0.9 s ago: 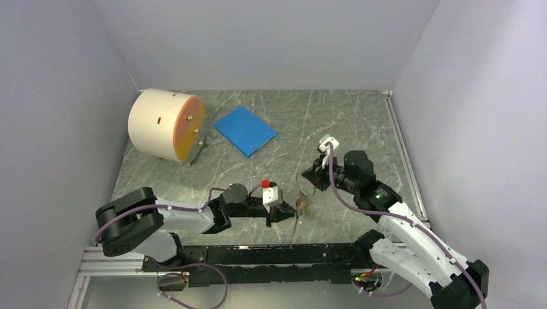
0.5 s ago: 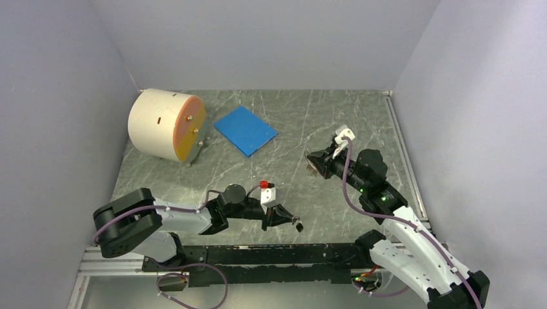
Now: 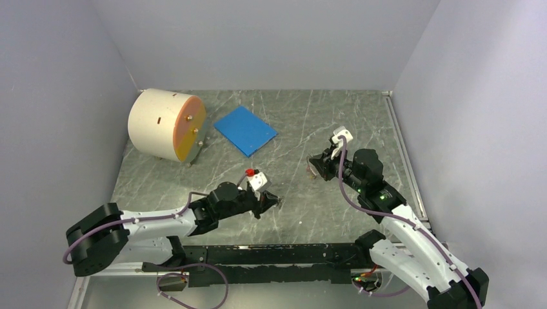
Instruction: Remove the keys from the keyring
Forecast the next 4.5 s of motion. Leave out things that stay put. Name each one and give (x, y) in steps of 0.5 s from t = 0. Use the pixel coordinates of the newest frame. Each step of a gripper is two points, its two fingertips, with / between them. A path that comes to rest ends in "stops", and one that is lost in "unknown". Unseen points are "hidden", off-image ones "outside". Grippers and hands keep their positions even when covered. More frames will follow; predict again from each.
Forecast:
wire keyring with red and yellow tags: (312, 168) (308, 177) (316, 172) (311, 175) (305, 179) (318, 178) stops
keys with black and blue tags: (279, 202) (253, 191) (240, 190) stops
robot's left gripper: (279, 199)/(279, 199) (249, 186)/(249, 186) (236, 183)/(237, 183) (225, 180)/(238, 179) (199, 174)/(222, 169) (178, 169)/(204, 167) (162, 169)/(189, 167) (156, 170)/(183, 167) (140, 172)/(168, 167) (131, 177)/(158, 170)
robot's right gripper: (311, 158)/(312, 157) (312, 158)/(313, 157) (313, 157)/(315, 156) (315, 158)/(317, 157) (313, 159)/(314, 159) (331, 159)/(333, 160) (343, 157)/(355, 163) (369, 138)/(390, 149) (402, 152)/(430, 165) (392, 157)/(422, 168)

